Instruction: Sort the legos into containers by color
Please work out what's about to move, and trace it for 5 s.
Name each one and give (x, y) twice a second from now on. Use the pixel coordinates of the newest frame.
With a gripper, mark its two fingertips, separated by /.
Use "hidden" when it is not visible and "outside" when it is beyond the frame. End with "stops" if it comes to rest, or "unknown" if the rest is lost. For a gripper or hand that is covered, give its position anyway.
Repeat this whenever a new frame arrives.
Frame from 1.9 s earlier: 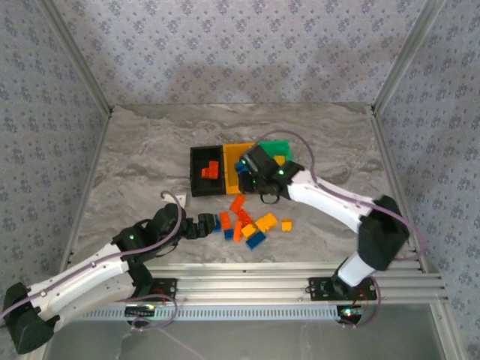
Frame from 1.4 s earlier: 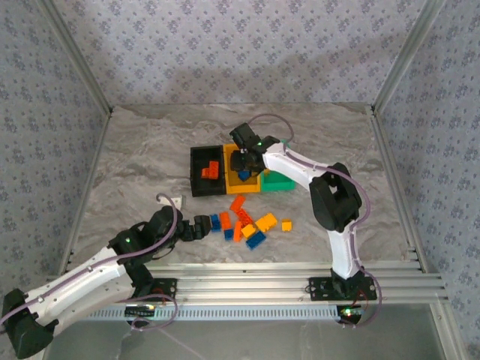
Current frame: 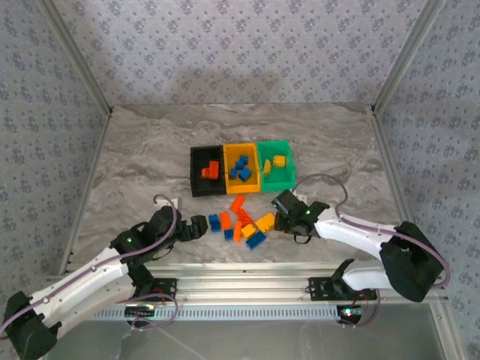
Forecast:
small blue brick: (214, 220) (214, 220) (214, 220) (214, 220) hidden hidden hidden hidden (241, 167) stops
robot's left gripper: (179, 225)/(203, 220) (179, 224)/(203, 220) (177, 225)/(201, 220) (179, 224)/(203, 218) (203, 216)/(220, 215) (206, 215)/(219, 214) (206, 215)/(213, 215) (233, 167)/(241, 167) (233, 159)/(250, 159) (213, 185)/(236, 186) (203, 224)/(220, 224)
robot's right gripper: (281, 223)/(294, 225) (283, 223)/(291, 224) (269, 173)/(277, 175) (266, 158)/(281, 161) (266, 171)/(282, 174) (269, 176)/(285, 179) (272, 177)/(288, 180) (281, 191)/(297, 195) (284, 193)/(301, 198) (286, 200)/(303, 205) (286, 203)/(302, 208)

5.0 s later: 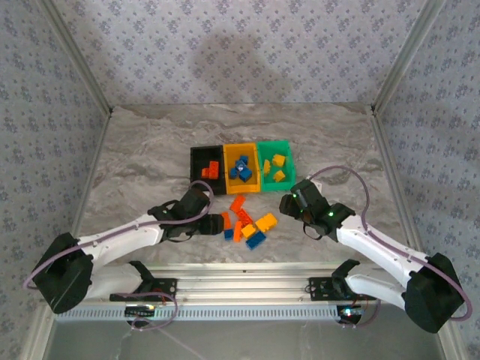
robot's left gripper: (204, 224)/(220, 224) (207, 227)/(218, 227) (195, 226)/(208, 226) (195, 227)/(210, 228) (197, 227)/(205, 227) (231, 177)/(239, 177) (239, 162)/(253, 164) (235, 162)/(262, 166) (200, 205)/(225, 207) (191, 210)/(216, 211) (188, 211)/(213, 211)
robot's right gripper: (286, 203)/(302, 208) (286, 203)/(303, 208) (287, 201)/(304, 207) (288, 201)/(304, 207) (289, 203)/(306, 208) (289, 203)/(306, 209) (292, 207)/(309, 213) (284, 210)/(301, 216) (267, 208)/(284, 216) (265, 214)/(280, 223) (281, 224)/(290, 230)

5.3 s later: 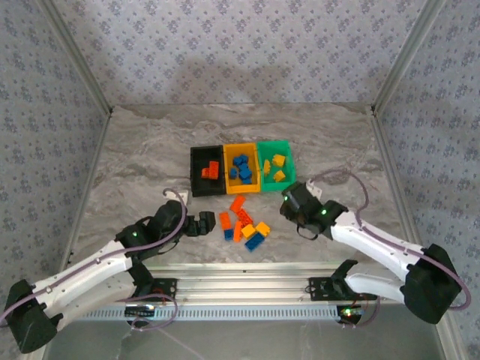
long orange brick: (225, 220) (225, 220) (225, 220) (225, 220) hidden (222, 221) hidden (212, 204) hidden (199, 165) (199, 165)
robot's left gripper: (187, 216)/(211, 215) (185, 220)/(209, 217) (184, 223)/(208, 219) (200, 219)/(221, 218) (214, 218)/(232, 219) (212, 220)/(224, 222) (209, 221)/(219, 223) (204, 196)/(213, 196) (202, 162)/(209, 161) (197, 155)/(217, 151) (192, 196)/(215, 192)
robot's right gripper: (287, 208)/(297, 213) (272, 157)/(282, 160) (266, 150)/(282, 155) (269, 181)/(286, 185) (278, 192)/(295, 197) (282, 194)/(298, 200) (284, 196)/(300, 201) (286, 196)/(303, 202) (289, 195)/(305, 202) (288, 199)/(305, 205) (263, 209)/(281, 211)

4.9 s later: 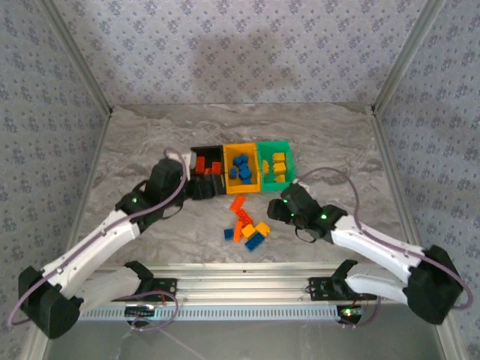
long orange brick: (245, 218) (245, 218) hidden hidden hidden hidden (203, 169) stops
robot's left gripper: (196, 181)/(220, 179) (182, 212)/(204, 207) (180, 216)/(202, 211) (178, 218)/(201, 213) (174, 224)/(196, 218) (171, 228)/(193, 221) (174, 224)/(197, 218) (216, 207)/(236, 213) (227, 204)/(242, 211) (235, 205)/(242, 209) (233, 209)/(239, 211)
robot's right gripper: (272, 208)/(290, 212) (240, 211)/(258, 208) (236, 218)/(252, 213) (251, 215)/(259, 213) (214, 177)/(222, 175) (197, 161)/(212, 159) (209, 161)/(226, 159) (257, 191)/(275, 191) (276, 191)/(294, 193) (280, 192)/(298, 195) (282, 191)/(300, 195)

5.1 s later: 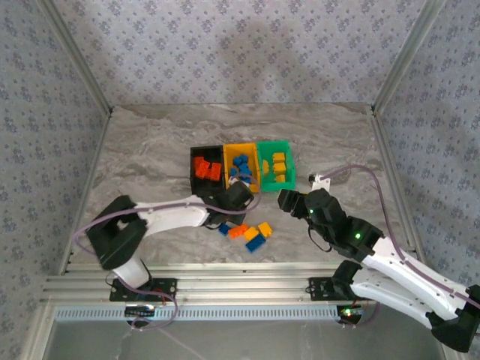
small yellow brick: (265, 229) (265, 229) (265, 229) (265, 229) hidden hidden hidden hidden (268, 160) stops
robot's left gripper: (233, 208)/(239, 210) (199, 176)/(206, 175) (197, 161)/(208, 159) (201, 168)/(225, 165) (194, 207)/(217, 204) (191, 210)/(214, 206) (189, 211)/(212, 207) (186, 218)/(209, 214) (185, 221)/(208, 216) (188, 225)/(211, 223) (185, 222)/(209, 220)
robot's right gripper: (283, 191)/(301, 195) (284, 192)/(302, 196) (281, 205)/(299, 209) (269, 222)/(287, 223) (259, 228)/(276, 227) (265, 226)/(279, 227) (266, 218)/(274, 218) (275, 160)/(283, 163) (267, 153)/(280, 157) (253, 162)/(271, 165) (241, 226)/(260, 220)

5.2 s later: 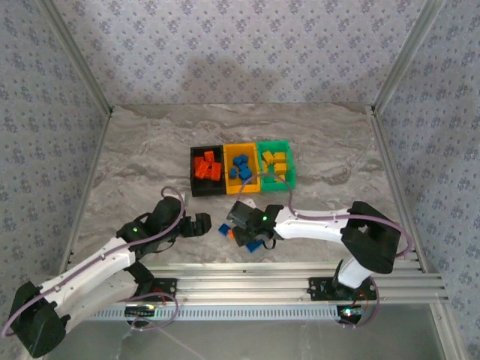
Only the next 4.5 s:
robot's left gripper: (183, 222)/(207, 220) (182, 222)/(206, 219) (182, 221)/(206, 218) (183, 221)/(206, 218) (183, 222)/(207, 219) (218, 215)/(237, 222) (233, 223)/(243, 230) (234, 228)/(243, 234) (227, 201)/(235, 204) (199, 162)/(207, 162)
robot's right gripper: (241, 235)/(259, 227) (247, 235)/(258, 230) (259, 199)/(270, 197) (271, 156)/(281, 159) (267, 154)/(284, 159) (274, 181)/(292, 186) (287, 186)/(305, 192) (292, 186)/(310, 193) (294, 189)/(312, 196) (289, 193)/(307, 199)

